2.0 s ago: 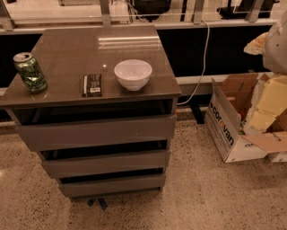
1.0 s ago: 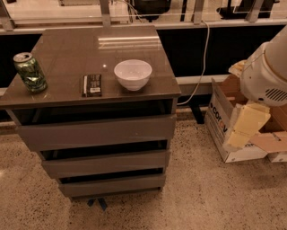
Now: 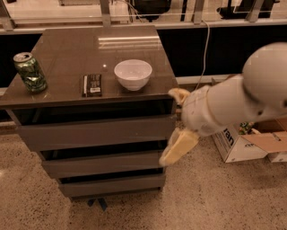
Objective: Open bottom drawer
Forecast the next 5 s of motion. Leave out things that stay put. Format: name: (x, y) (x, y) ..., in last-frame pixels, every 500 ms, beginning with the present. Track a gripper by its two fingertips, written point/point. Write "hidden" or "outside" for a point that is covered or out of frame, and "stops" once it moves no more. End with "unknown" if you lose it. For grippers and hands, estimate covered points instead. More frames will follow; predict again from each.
robot gripper with yellow fingers: (169, 92)/(162, 164) (150, 112)/(141, 181) (136, 133)/(130, 199) (125, 148)/(123, 212) (120, 155)/(121, 216) (116, 163)/(121, 221) (117, 176)/(123, 228) (118, 176)/(124, 228) (129, 176)/(135, 226) (139, 176)/(145, 225) (136, 179)/(148, 225)

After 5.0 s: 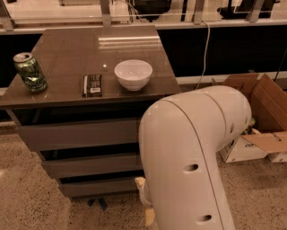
robot gripper with yellow fingers: (136, 179)/(148, 225) (126, 183)/(140, 227) (116, 186)/(131, 228) (113, 188)/(127, 228) (117, 189)/(127, 228) (125, 187)/(132, 228) (134, 186)/(138, 228) (143, 183)/(145, 224) (144, 181)/(145, 222) (140, 179)/(143, 219) (135, 176)/(140, 214)

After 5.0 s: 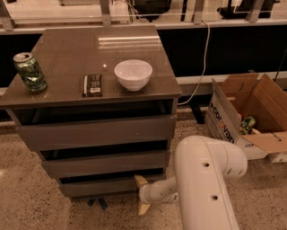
grey wooden drawer: (112, 185) (112, 185) (112, 185) (112, 185) (112, 185) (112, 185) (112, 186) (112, 190) (112, 194) stops
robot gripper with yellow fingers: (135, 176)/(140, 214) (139, 174)/(142, 212) (142, 172)/(143, 209) (142, 171)/(143, 206) (141, 173)/(143, 203) (141, 174)/(142, 199) (142, 176)/(143, 200) (139, 185)/(141, 208) (133, 194)/(137, 216) (131, 189)/(138, 225) (129, 186)/(138, 227)

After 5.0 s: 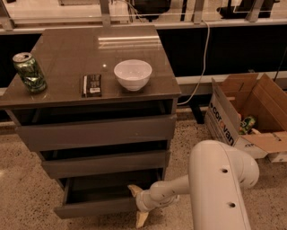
robot gripper with yellow fingers: (129, 186)/(138, 227) (132, 192)/(137, 221) (133, 195)/(135, 212) (132, 199)/(134, 210) (133, 198)/(136, 215) (133, 194)/(139, 222) (134, 190)/(143, 228) (132, 188)/(141, 228) (130, 188)/(138, 220) (132, 189)/(136, 210) (137, 190)/(139, 200)

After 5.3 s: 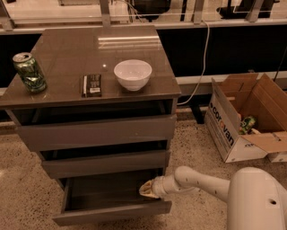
grey wooden drawer: (112, 199) (112, 199) (112, 199) (112, 199) (112, 199) (112, 199) (112, 199) (112, 200) (112, 202) (112, 204) (112, 206)
robot gripper with yellow fingers: (140, 190)/(140, 193) (141, 189)/(141, 192) (138, 188)/(139, 192) (135, 187)/(135, 191) (131, 186)/(131, 190) (128, 187)/(128, 191) (126, 190)/(126, 193) (127, 196)/(128, 199) (128, 203)/(129, 206) (128, 205)/(129, 209) (129, 208)/(130, 211)

